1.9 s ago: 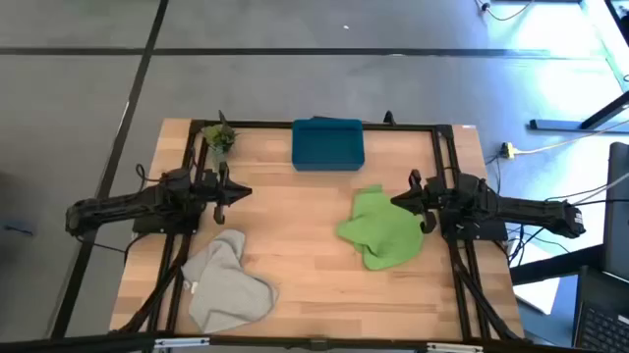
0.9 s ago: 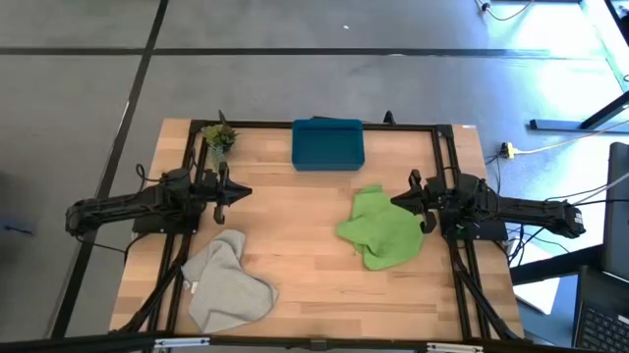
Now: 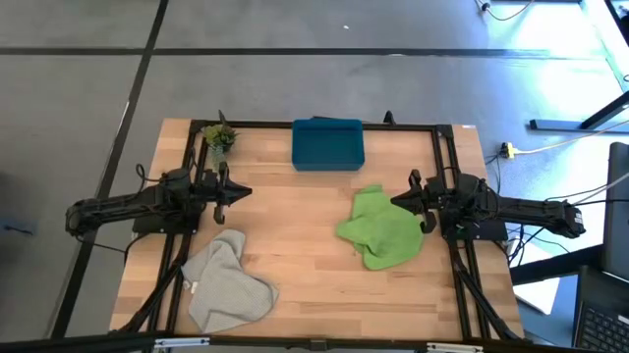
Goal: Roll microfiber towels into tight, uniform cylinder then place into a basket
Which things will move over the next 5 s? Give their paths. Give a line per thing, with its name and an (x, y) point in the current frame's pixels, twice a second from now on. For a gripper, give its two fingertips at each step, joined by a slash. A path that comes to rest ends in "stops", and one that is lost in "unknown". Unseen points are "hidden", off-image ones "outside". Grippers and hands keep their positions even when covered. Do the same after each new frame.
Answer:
robot's left gripper: (252, 192)/(252, 193) (252, 192)/(252, 193) (252, 192)/(252, 193) (252, 190)/(252, 191) (243, 189)/(243, 189) (237, 182)/(237, 182) (220, 199)/(220, 199) (200, 221)/(200, 221) (200, 220)/(201, 223) (215, 227)/(216, 230) (218, 232)/(221, 236)

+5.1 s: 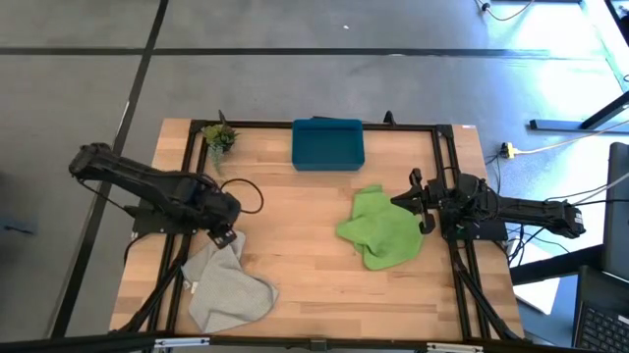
gray microfiber towel: (226, 286) (226, 286) (230, 279) (245, 253) (254, 238) (254, 238) (255, 238) (255, 238) (255, 238) (257, 235) (259, 231)
robot's left gripper: (219, 233)/(222, 236) (228, 242)/(231, 246) (234, 240)/(237, 245) (266, 209)/(268, 214) (294, 199)/(296, 203) (240, 193)/(243, 196) (238, 196)/(241, 199) (236, 198)/(240, 201) (239, 201)/(241, 204) (257, 195)/(257, 195) (259, 180)/(259, 180)
robot's right gripper: (390, 202)/(390, 200) (390, 202)/(390, 200) (390, 202)/(390, 200) (390, 202)/(390, 200) (390, 202)/(390, 200) (390, 202)/(390, 200) (390, 202)/(390, 200) (390, 202)/(390, 200) (390, 202)/(390, 200) (391, 201)/(390, 199) (398, 192)/(398, 190)

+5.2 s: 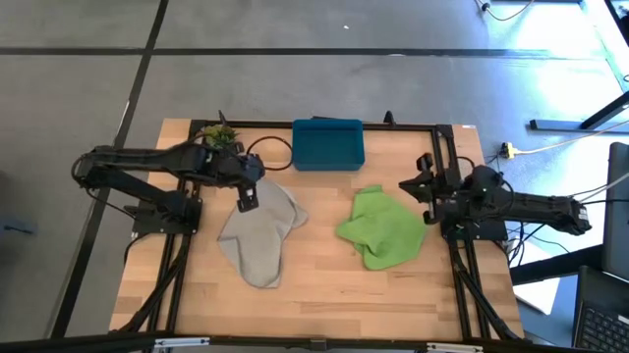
gray microfiber towel: (260, 229) (259, 225) (258, 223) (258, 223) (258, 223) (259, 218) stops
robot's left gripper: (260, 178)/(260, 178) (257, 172)/(257, 172) (254, 172)/(254, 172) (254, 178)/(254, 178) (255, 175)/(255, 175) (256, 164)/(256, 164) (246, 167)/(246, 167) stops
robot's right gripper: (398, 185)/(397, 183) (342, 188)/(341, 186) (300, 192)/(300, 187) (278, 184)/(279, 172) (269, 187)/(270, 175) (271, 184)/(272, 172) (272, 188)/(272, 176) (272, 188)/(273, 176) (270, 191)/(270, 179) (267, 189)/(268, 177) (266, 186)/(267, 174)

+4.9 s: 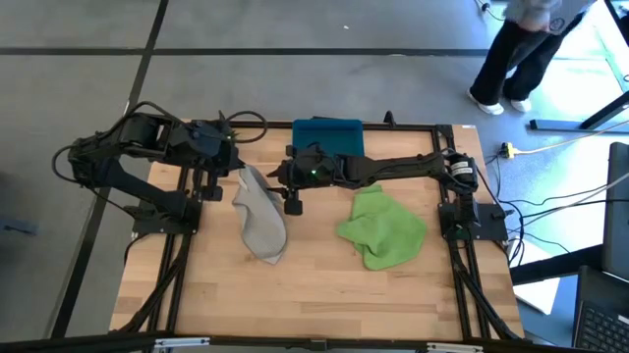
gray microfiber towel: (260, 214) (259, 214) (258, 200) (258, 181) (259, 190) (258, 185) (265, 183) (279, 181) (290, 176) (284, 185) (285, 216)
robot's left gripper: (244, 166)/(244, 166) (250, 165)/(250, 165) (242, 150)/(242, 150) (236, 138)/(236, 138) (237, 138)/(237, 138) (235, 140)/(235, 140) (225, 145)/(225, 145) (229, 146)/(229, 146) (232, 123)/(232, 123) (231, 157)/(231, 157) (226, 210)/(226, 210)
robot's right gripper: (265, 189)/(266, 176) (266, 188)/(266, 176) (268, 189)/(269, 177) (272, 188)/(273, 176) (272, 185)/(276, 174) (276, 178)/(276, 177) (293, 169)/(293, 169) (326, 167)/(327, 166) (325, 147)/(325, 147) (314, 180)/(314, 180) (313, 228)/(313, 228)

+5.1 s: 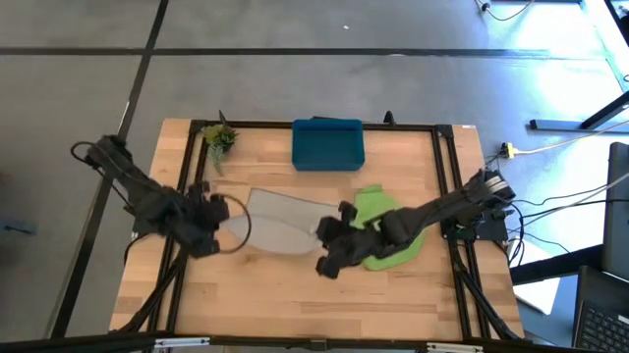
gray microfiber towel: (286, 223) (285, 237) (285, 238) (285, 233) (285, 227) (282, 202) (273, 194) (279, 215) (280, 243) stops
robot's left gripper: (224, 220)/(224, 220) (222, 262)/(222, 262) (229, 263)/(229, 263) (234, 258)/(234, 258) (230, 226)/(230, 226) (229, 177)/(229, 177) (222, 156)/(222, 156) (216, 212)/(216, 212) (216, 260)/(216, 260) (217, 275)/(217, 275) (232, 253)/(232, 253)
robot's right gripper: (314, 238)/(314, 238) (323, 283)/(323, 282) (322, 281)/(322, 280) (320, 275)/(320, 275) (301, 237)/(302, 236) (303, 177)/(303, 177) (320, 168)/(320, 168) (326, 226)/(326, 226) (324, 277)/(325, 276) (320, 287)/(320, 287) (322, 261)/(322, 261)

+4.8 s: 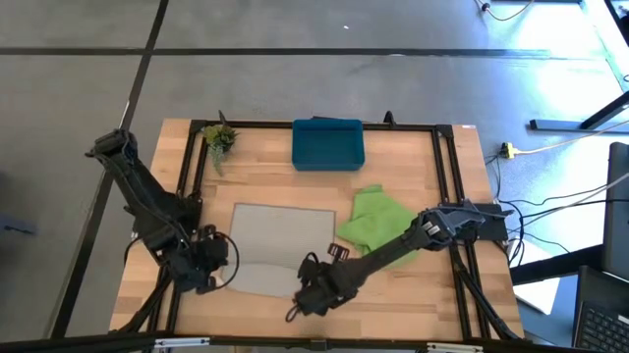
gray microfiber towel: (279, 250) (279, 243) (279, 238) (279, 237) stops
robot's left gripper: (228, 264)/(228, 264) (232, 235)/(232, 235) (237, 218)/(237, 218) (236, 214)/(236, 214) (237, 210)/(238, 212) (237, 204)/(240, 208) (241, 219)/(244, 223) (237, 229)/(239, 233) (239, 245)/(240, 250) (243, 252)/(244, 257) (237, 233)/(239, 237)
robot's right gripper: (321, 274)/(321, 274) (323, 244)/(323, 244) (322, 225)/(322, 225) (326, 222)/(327, 222) (323, 226)/(325, 222) (321, 221)/(328, 212) (310, 244)/(317, 234) (317, 261)/(323, 251) (315, 237)/(320, 227) (312, 231)/(319, 221) (306, 249)/(312, 239)

